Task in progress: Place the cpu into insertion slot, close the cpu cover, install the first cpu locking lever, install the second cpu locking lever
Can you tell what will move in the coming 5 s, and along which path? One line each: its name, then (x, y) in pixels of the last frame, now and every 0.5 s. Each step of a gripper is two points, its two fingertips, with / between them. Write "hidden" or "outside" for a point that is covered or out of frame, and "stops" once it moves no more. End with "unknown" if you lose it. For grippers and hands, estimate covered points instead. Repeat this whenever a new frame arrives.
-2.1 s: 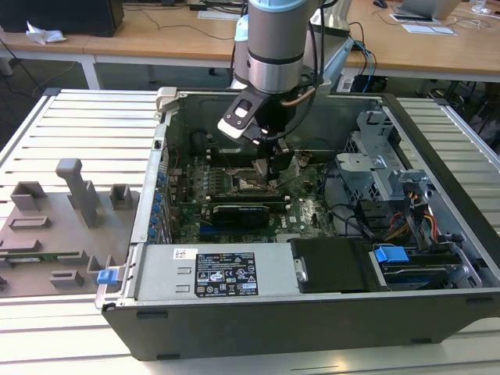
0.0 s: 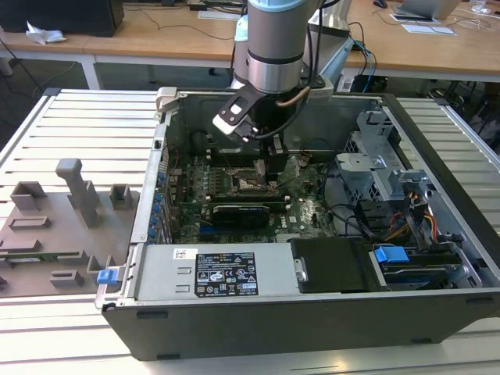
square silver CPU: (267, 169) (268, 169) (268, 169) (268, 169) (268, 169) (267, 169) (264, 168) (261, 168) (257, 168) (250, 168) (244, 167)
gripper: (270, 180)/(266, 163) (270, 180)/(266, 163) (270, 180)/(266, 163) (269, 180)/(267, 164) (269, 181)/(267, 164) (269, 181)/(267, 164) (268, 181)/(267, 164) (264, 180)/(262, 163) (257, 179)/(256, 163) (248, 180)/(247, 163) (243, 180)/(242, 163)

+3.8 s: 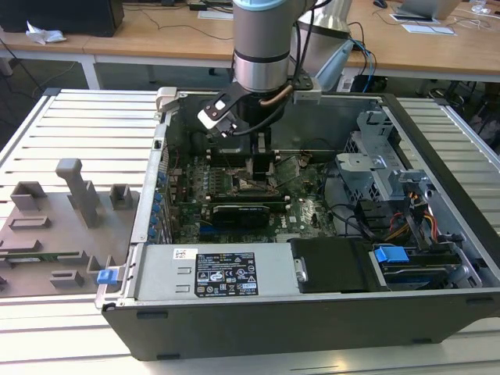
square silver CPU: (259, 168) (253, 168) (246, 167) (245, 168) (246, 169) (247, 170) (247, 172) (247, 173) (248, 175) stops
gripper: (260, 179)/(258, 163) (251, 180)/(250, 163) (245, 180)/(244, 163) (242, 180)/(242, 164) (242, 182)/(241, 165) (246, 181)/(246, 165) (248, 182)/(246, 166) (247, 185)/(246, 168) (247, 186)/(246, 170) stops

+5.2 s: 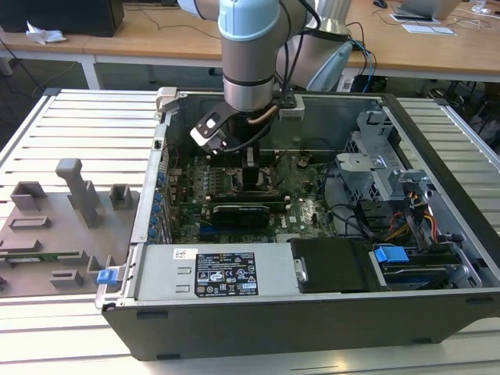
gripper: (250, 189)/(249, 173) (250, 190)/(249, 174) (251, 191)/(250, 175) (251, 192)/(250, 176) (251, 192)/(250, 176) (252, 192)/(250, 173) (252, 187)/(251, 169) (252, 180)/(251, 169) (252, 174)/(252, 174) (252, 171)/(252, 171) (253, 165)/(253, 165)

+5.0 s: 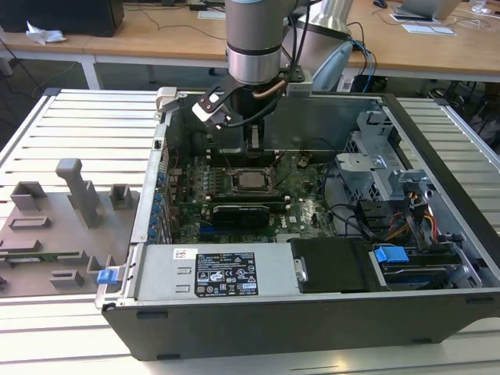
gripper: (253, 165)/(253, 165) (253, 166)/(253, 163) (253, 172)/(252, 162) (253, 177)/(252, 167) (253, 178)/(252, 169) (253, 181)/(252, 166) (246, 182)/(245, 165) (249, 182)/(247, 166) (250, 185)/(249, 168) stops

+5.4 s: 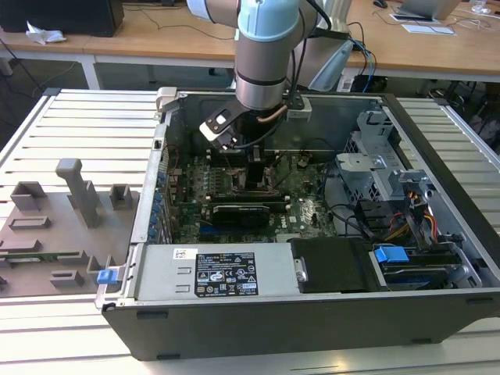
gripper: (251, 188)/(248, 166) (251, 189)/(249, 166) (252, 189)/(250, 166) (252, 188)/(250, 166) (252, 182)/(250, 160) (251, 171)/(249, 160) (250, 163)/(250, 160) (251, 148)/(251, 147) (252, 140)/(252, 139) stops

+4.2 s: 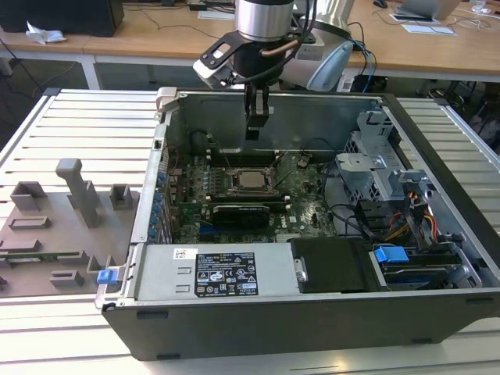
gripper: (252, 139)/(252, 139) (252, 139)/(252, 139) (256, 139)/(256, 139) (267, 139)/(267, 139) (275, 139)/(275, 139) (288, 139)/(288, 139) (294, 139)/(294, 139) (294, 144)/(294, 144) (294, 148)/(294, 148) (298, 151)/(298, 150) (302, 153)/(302, 152)

